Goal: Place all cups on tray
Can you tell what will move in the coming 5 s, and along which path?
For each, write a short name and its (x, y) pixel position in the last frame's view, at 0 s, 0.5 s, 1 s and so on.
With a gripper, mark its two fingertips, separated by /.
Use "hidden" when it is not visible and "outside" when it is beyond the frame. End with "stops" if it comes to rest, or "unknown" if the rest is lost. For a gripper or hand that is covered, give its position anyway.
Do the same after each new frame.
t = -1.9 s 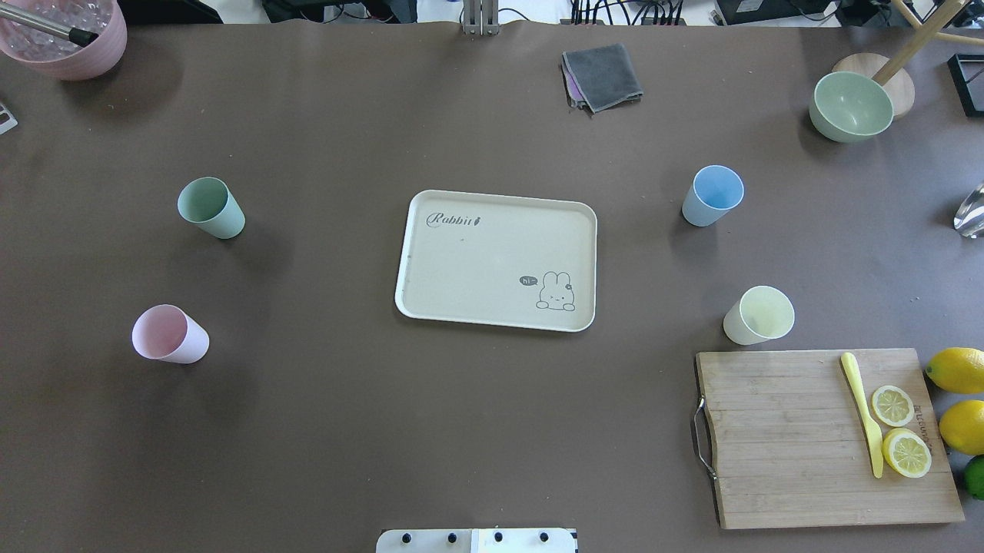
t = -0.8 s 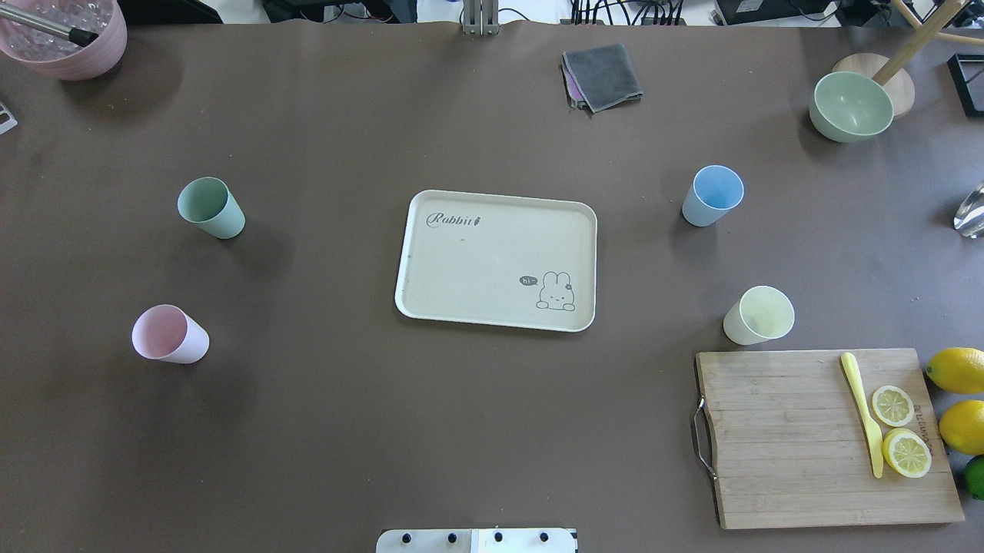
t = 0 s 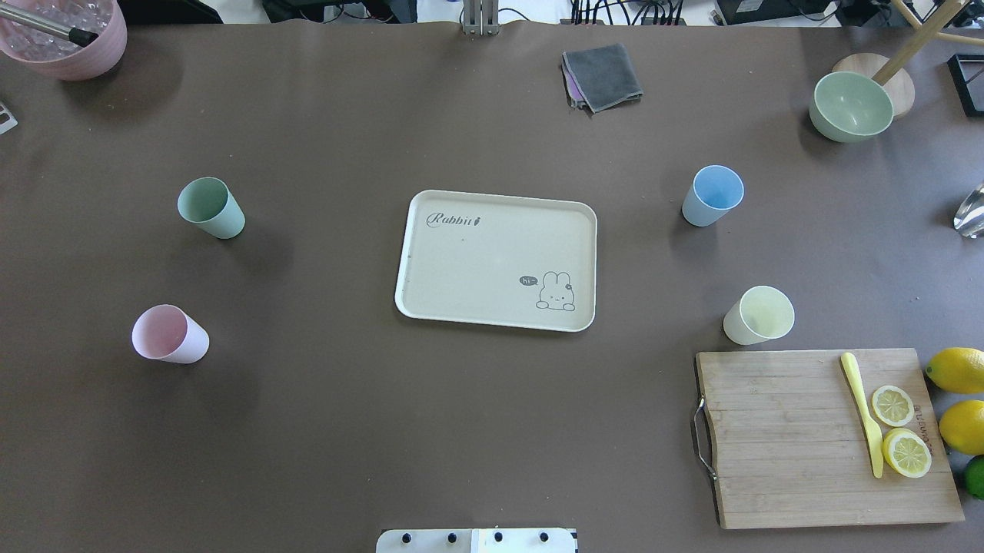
pink cup: (169, 333) (169, 333) (169, 333) (169, 333) (169, 333) (169, 333) (169, 333) (173, 332) (184, 327) (258, 290) (308, 259)
robot's left gripper: outside outside outside/(9, 190) (77, 251)/(135, 251) (108, 306)/(164, 311) (98, 326)/(153, 334) (107, 326)/(162, 333) (134, 326)/(160, 329) (165, 323)/(167, 323) (242, 287)/(244, 286) (303, 249)/(305, 249)
robot's right gripper: outside outside outside outside outside outside (941, 212)/outside (903, 218)/(961, 228) (886, 227)/(944, 235) (848, 235)/(908, 244) (783, 271)/(842, 276)

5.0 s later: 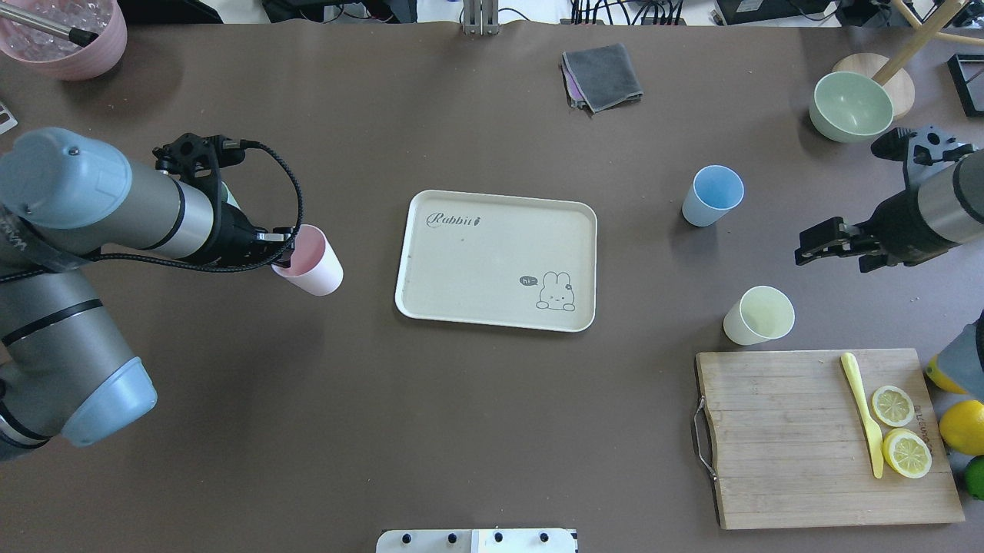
pink cup: (307, 260) (332, 251) (356, 243) (379, 239) (396, 248) (411, 259) (426, 272) stops
pale yellow cup: (760, 315) (760, 315) (760, 315) (758, 312) (749, 298) (737, 281) (722, 261) (685, 251) (633, 247) (571, 263) (557, 278)
robot's left gripper: (303, 250)/(305, 250) (330, 233)/(333, 233) (340, 230)/(342, 230) (361, 240)/(363, 239) (373, 244)/(375, 244) (388, 266)/(390, 265) (406, 277)/(407, 276) (409, 275)/(418, 274) (372, 250)/(430, 247) (267, 176)/(330, 179) (203, 157)/(263, 166)
robot's right gripper: (783, 271)/(843, 276) (762, 303)/(821, 306) (757, 316)/(812, 319) (766, 318)/(776, 319) (762, 310)/(764, 310) (758, 280)/(760, 281) (737, 262)/(739, 262) (705, 252)/(707, 252) (637, 258)/(640, 258) (582, 271)/(584, 271) (574, 284)/(576, 284)

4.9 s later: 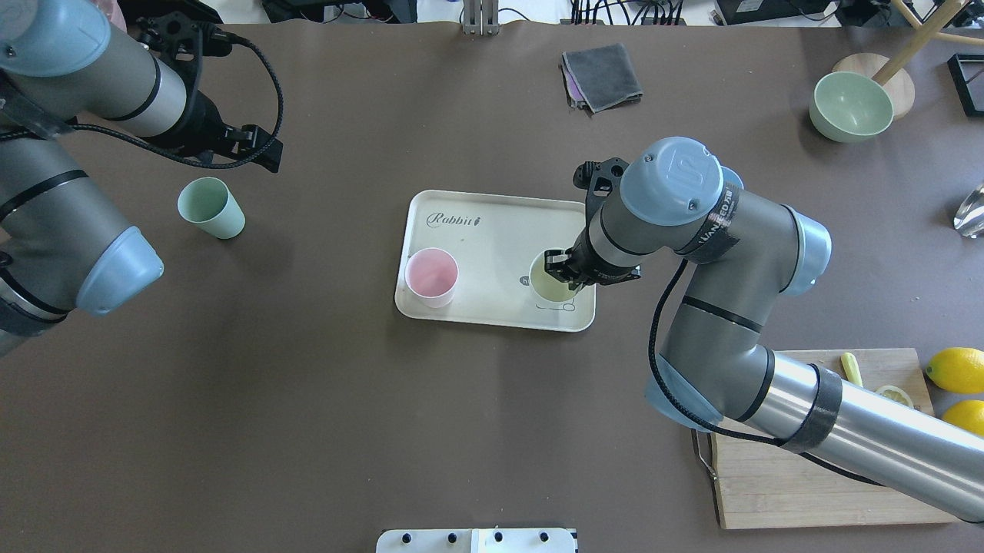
green cup: (211, 207) (211, 207) (211, 207) (211, 207) (211, 207) (211, 207) (219, 202) (266, 193) (318, 183) (370, 174) (390, 185)
robot's left gripper: (215, 158)/(276, 165) (177, 147)/(233, 159) (138, 141)/(193, 154) (140, 153)/(194, 165) (147, 169)/(199, 183) (173, 196)/(215, 205) (206, 201)/(207, 202) (258, 152)/(260, 152) (344, 166)/(346, 166) (360, 174)/(362, 174) (370, 185)/(372, 185)
robot's right gripper: (573, 282)/(575, 282) (578, 286)/(580, 287) (582, 287)/(584, 287) (584, 289)/(589, 289) (570, 273)/(604, 276) (578, 227)/(637, 238) (615, 183)/(676, 197) (693, 163)/(756, 164) (726, 174)/(783, 170) (712, 194)/(764, 191) (710, 202)/(726, 201)

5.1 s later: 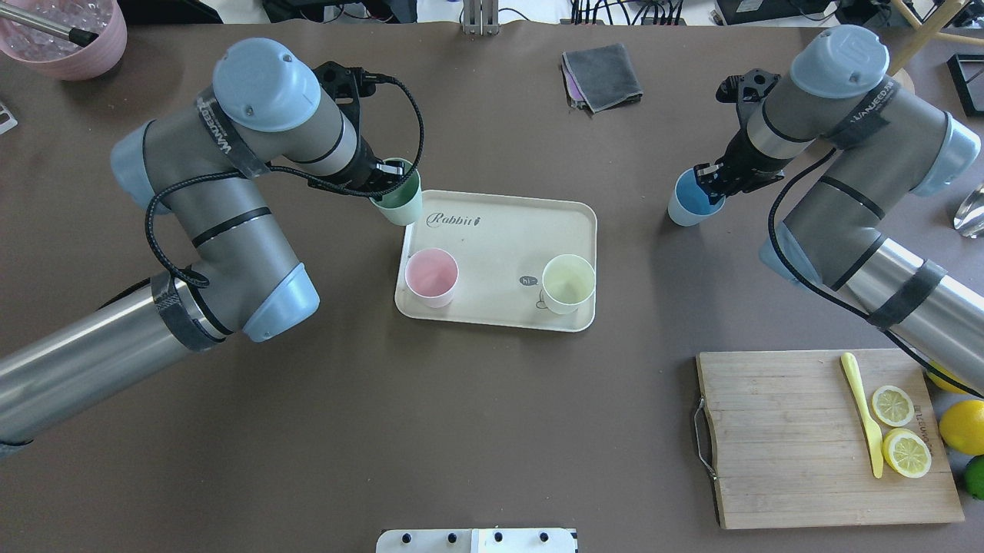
green cup: (395, 190) (423, 217) (430, 215) (435, 209) stops
blue cup: (696, 197) (692, 168) (673, 163) (652, 161) (621, 171) (582, 197) (561, 209) stops
robot's left gripper: (377, 194)/(379, 194) (403, 224)/(404, 224) (415, 217)/(417, 217) (419, 210)/(424, 210) (383, 178)/(431, 176) (301, 130)/(360, 135) (257, 113)/(317, 122) (236, 102)/(297, 110) (142, 91)/(203, 106) outside/(56, 93) outside
robot's right gripper: (710, 198)/(718, 197) (710, 169)/(711, 169) (699, 157)/(701, 157) (682, 161)/(684, 161) (639, 175)/(641, 175) (599, 202)/(601, 202) (579, 215)/(581, 215) (559, 193)/(581, 194) (617, 121)/(674, 131) (788, 111)/(850, 118) (911, 121)/(977, 125)

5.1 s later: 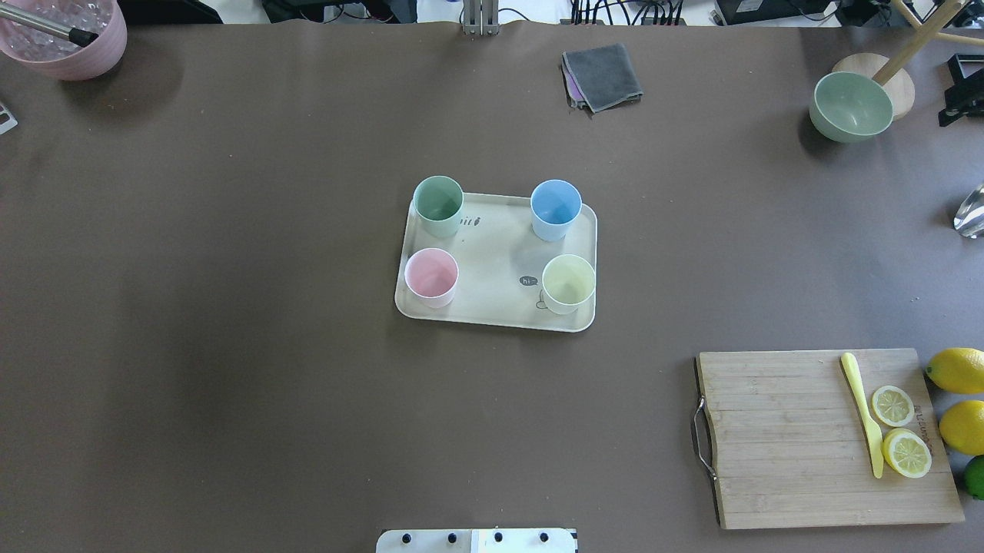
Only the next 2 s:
robot's right gripper: (950, 119)/outside outside outside outside outside

